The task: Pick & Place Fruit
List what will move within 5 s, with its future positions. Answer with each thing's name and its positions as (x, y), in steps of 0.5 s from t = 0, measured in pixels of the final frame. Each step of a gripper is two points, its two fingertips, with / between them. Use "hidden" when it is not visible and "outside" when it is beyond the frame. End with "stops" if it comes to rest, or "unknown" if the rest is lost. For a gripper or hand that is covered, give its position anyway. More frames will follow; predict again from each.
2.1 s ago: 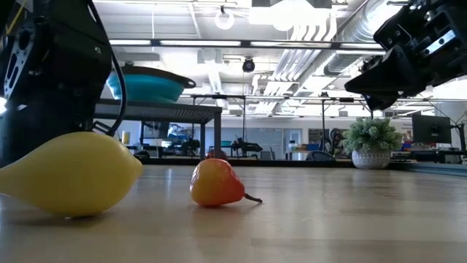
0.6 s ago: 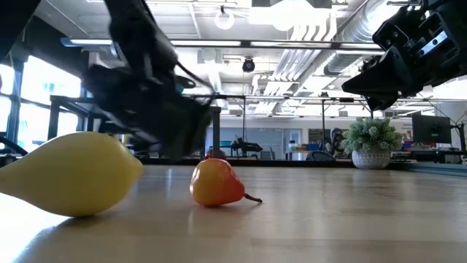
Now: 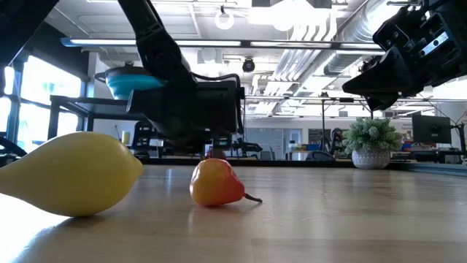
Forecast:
robot's left gripper: (191, 149)/(191, 149) (207, 154)/(207, 154) (210, 150)/(210, 150) (182, 134)/(182, 134) (162, 115)/(162, 115) (161, 108)/(161, 108) (205, 81)/(205, 81) (241, 62)/(241, 62) (340, 44)/(340, 44) (348, 60)/(348, 60) (361, 60)/(361, 60)

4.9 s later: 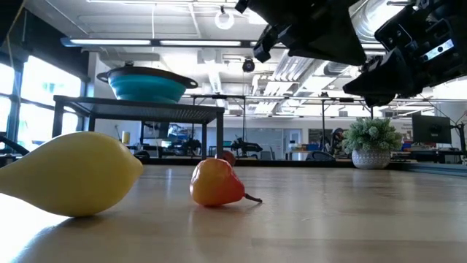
robot's left gripper: (357, 60)/(357, 60) (359, 77)/(359, 77) (361, 89)/(361, 89) (276, 60)/(276, 60) (176, 42)/(176, 42) (99, 22)/(99, 22) (69, 25)/(69, 25) (65, 23)/(65, 23) (65, 25)/(65, 25) (65, 28)/(65, 28) (64, 30)/(64, 30)
robot's right gripper: (344, 88)/(344, 88) (346, 95)/(346, 95) (346, 95)/(346, 95) (342, 85)/(342, 85) (329, 65)/(329, 65) (303, 50)/(303, 50) (244, 90)/(244, 90) (230, 124)/(230, 124) (218, 113)/(218, 113) (224, 128)/(224, 128) (218, 126)/(218, 126)

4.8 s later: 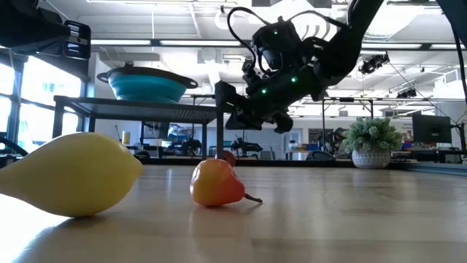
black metal rack: (139, 132) (122, 133) (115, 134) stops
teal colander: (147, 85) (139, 83) stops
robot's left gripper: (64, 29)/(64, 29) (64, 32)/(64, 32) (63, 32)/(63, 32) (60, 30)/(60, 30) (60, 31)/(60, 31) (60, 31)/(60, 31) (61, 32)/(61, 32) (59, 36)/(59, 36) (59, 36)/(59, 36) (57, 43)/(57, 43) (58, 43)/(58, 43)
robot's right gripper: (227, 125)/(227, 125) (205, 121)/(205, 121) (216, 111)/(216, 111) (232, 99)/(232, 99) (235, 104)/(235, 104) (235, 100)/(235, 101) (223, 104)/(223, 104) (230, 129)/(230, 129) (228, 128)/(225, 128) (216, 122)/(215, 124) (222, 147)/(221, 145)

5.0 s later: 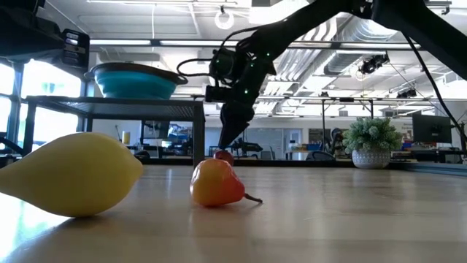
robot's right gripper: (222, 147)/(221, 145) (227, 148)/(219, 145) (231, 156)/(216, 148) (227, 156)/(214, 146) (226, 156)/(213, 146) (225, 155)/(213, 145) (233, 158)/(218, 150) (235, 152)/(223, 142) (221, 136)/(217, 133) (212, 144)/(212, 144) (222, 148)/(222, 148)

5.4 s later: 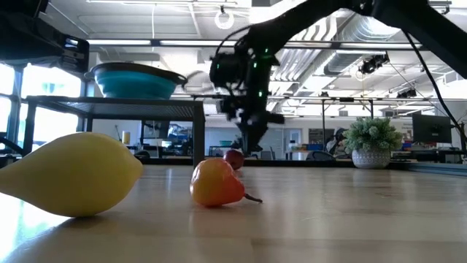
dark red pomegranate: (233, 159) (229, 159) (230, 159) (232, 160) (232, 160) (233, 160) (239, 160) (242, 160) stops
robot's left gripper: (55, 50)/(55, 50) (54, 53)/(54, 53) (53, 55)/(53, 55) (54, 54)/(54, 54) (52, 60)/(52, 60) (49, 67)/(48, 67) stops
robot's right gripper: (247, 155)/(247, 155) (251, 141)/(251, 141) (223, 134)/(223, 134) (213, 133)/(213, 133) (205, 145)/(205, 145) (208, 150)/(208, 150) (236, 157)/(236, 157) (251, 155)/(251, 155) (256, 156)/(256, 156) (230, 138)/(230, 138) (231, 145)/(231, 145)

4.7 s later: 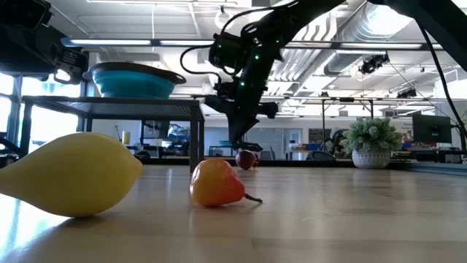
dark red pomegranate: (246, 160) (246, 160) (260, 159) (265, 160) (277, 160) (286, 161) stops
robot's right gripper: (233, 141)/(233, 141) (230, 150)/(230, 150) (260, 156)/(260, 156) (283, 140)/(283, 140) (269, 119)/(269, 119) (288, 124)/(288, 124) (290, 125)/(290, 125) (285, 123)/(285, 123) (281, 122)/(279, 123) (274, 121)/(274, 124) (282, 150)/(281, 150)

